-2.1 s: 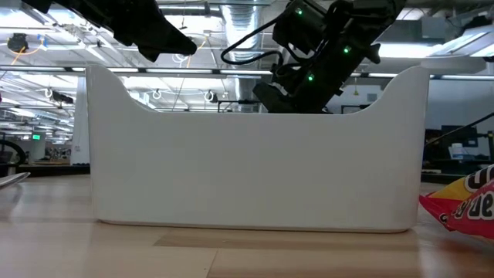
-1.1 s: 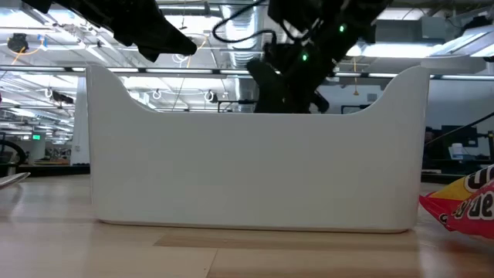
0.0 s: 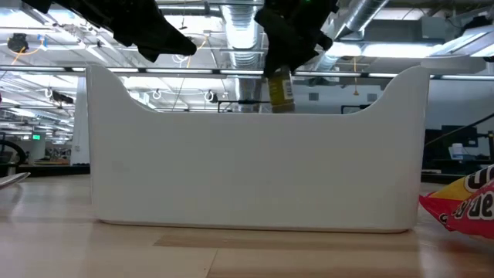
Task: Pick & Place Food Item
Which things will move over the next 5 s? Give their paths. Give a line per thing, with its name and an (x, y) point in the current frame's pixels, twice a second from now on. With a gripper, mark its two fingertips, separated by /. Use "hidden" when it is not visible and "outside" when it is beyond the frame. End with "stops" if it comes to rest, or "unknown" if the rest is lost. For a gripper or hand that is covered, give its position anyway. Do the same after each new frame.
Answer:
small bottle with yellow label: (281, 90) (311, 97) hidden hidden hidden hidden hidden hidden hidden hidden hidden
robot's right gripper: (268, 75)/(281, 76) (296, 86)/(309, 84) (296, 97)/(309, 95) (289, 114)/(302, 112) (288, 132)/(301, 132) (290, 140)/(304, 141) stops

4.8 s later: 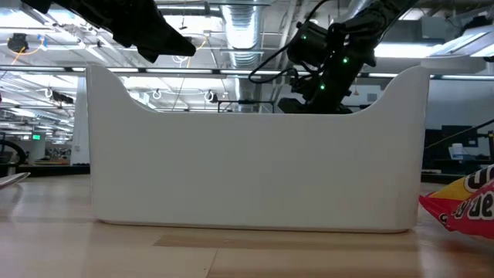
robot's left gripper: (194, 50)/(194, 50) (194, 50)/(194, 50) (194, 50)/(194, 50) (194, 50)/(194, 50) (194, 50)/(194, 50) (194, 50)/(194, 50) (186, 59)/(186, 59) (115, 96)/(115, 96) (54, 102)/(54, 102) (37, 140)/(37, 140) (41, 146)/(41, 146)
robot's right gripper: (292, 142)/(307, 142) (291, 142)/(307, 142) (289, 140)/(309, 139) (290, 106)/(309, 111) (291, 66)/(306, 79) (320, 24)/(326, 56) (361, 28)/(370, 64) (343, 29)/(357, 59) (321, 49)/(340, 63) (302, 67)/(324, 72) (296, 66)/(318, 69)

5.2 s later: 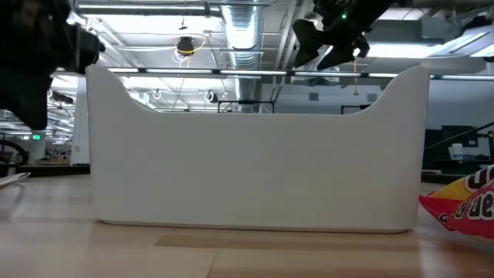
robot's left gripper: (44, 129)/(44, 129) (81, 8)/(81, 8) outside outside outside outside outside outside outside outside outside

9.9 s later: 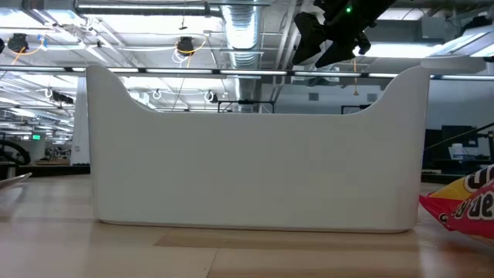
metal spoon: (11, 181) (11, 181) (29, 127) (57, 63) (65, 33) (147, 24) (185, 23) (211, 34) (235, 52) (242, 59) (239, 63)
robot's left gripper: outside outside outside outside (65, 44)/(63, 40) (163, 8)/(162, 5) (209, 14)/(208, 12) (211, 41)/(209, 39) (231, 64)/(229, 63) (218, 96)/(215, 96) (208, 107)/(205, 107)

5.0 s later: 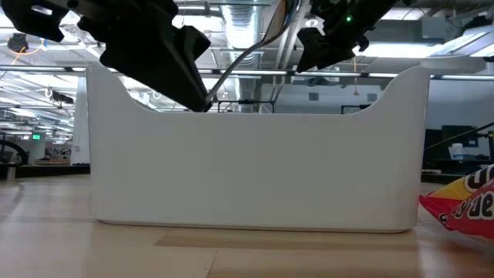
robot's left gripper: (208, 107)/(205, 107) (202, 111)/(198, 111) (202, 110)/(196, 110) (239, 23)/(237, 19) outside outside (196, 62)/(196, 62) (200, 93)/(200, 93) (201, 99)/(201, 99) stops
robot's right gripper: (299, 71)/(318, 68) (299, 71)/(318, 68) (299, 71)/(318, 68) (299, 70)/(317, 67) (300, 64)/(316, 62) (321, 75)/(330, 76) (313, 68)/(322, 73) (326, 64)/(319, 78) (313, 66)/(314, 81) (330, 132)/(326, 132) (334, 176)/(328, 174)

